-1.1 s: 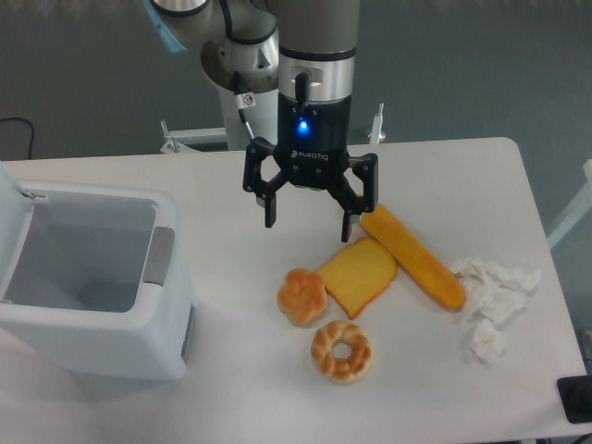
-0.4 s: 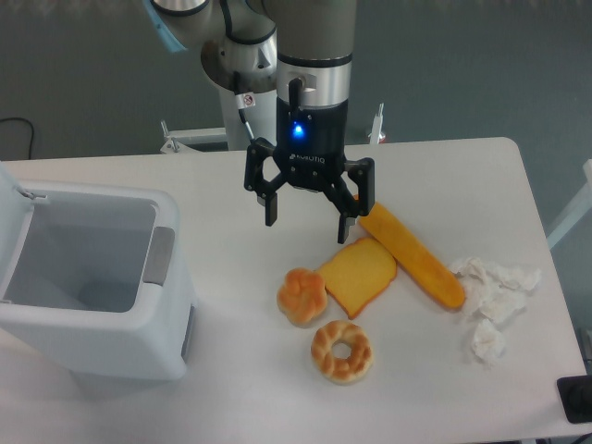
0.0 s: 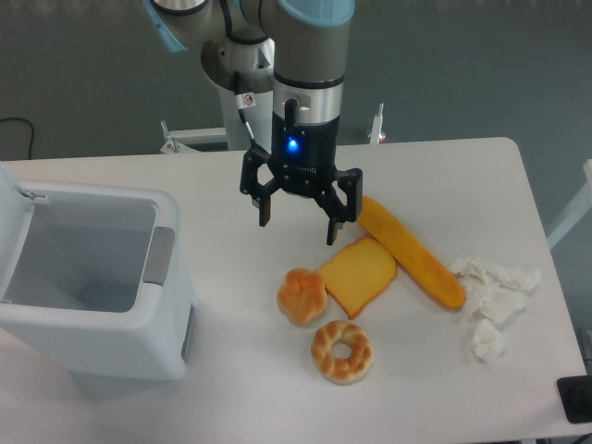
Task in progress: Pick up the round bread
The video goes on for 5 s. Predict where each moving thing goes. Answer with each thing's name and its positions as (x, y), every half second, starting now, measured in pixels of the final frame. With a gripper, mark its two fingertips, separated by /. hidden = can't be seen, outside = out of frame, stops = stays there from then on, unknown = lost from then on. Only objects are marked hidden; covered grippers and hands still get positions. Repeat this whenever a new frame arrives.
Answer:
gripper: (329, 240)/(267, 223) (330, 230)/(274, 216) (317, 247)/(263, 232) (321, 270)/(269, 255) (334, 273)/(283, 262) (338, 278)/(288, 274) (355, 281)/(306, 279) (354, 293)/(306, 292) (349, 296)/(301, 298) (344, 298)/(296, 300) (341, 298)/(294, 301)

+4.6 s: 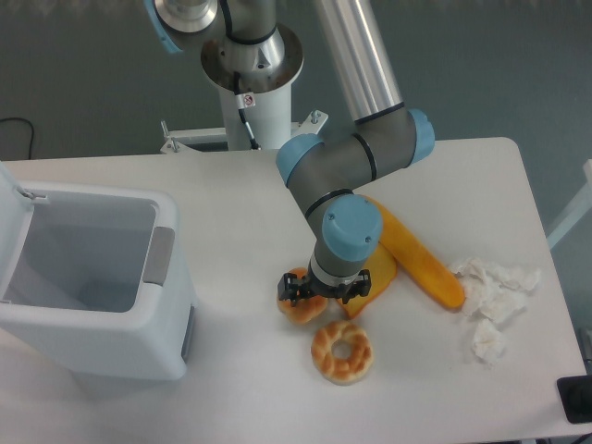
round knotted bread roll: (302, 296) (302, 296) (302, 296) (303, 296) (303, 296) (307, 297) (313, 301) (319, 295) (322, 285) (309, 277) (311, 269)
gripper: (342, 299)/(295, 301) (341, 298)/(293, 301) (337, 298)/(290, 300) (334, 299)/(288, 302) (331, 301)/(291, 302) (315, 303)/(305, 303) (317, 302)/(314, 302) (331, 305)/(328, 305) (331, 286)/(325, 284) (307, 281)/(300, 279) (315, 271)/(311, 270)

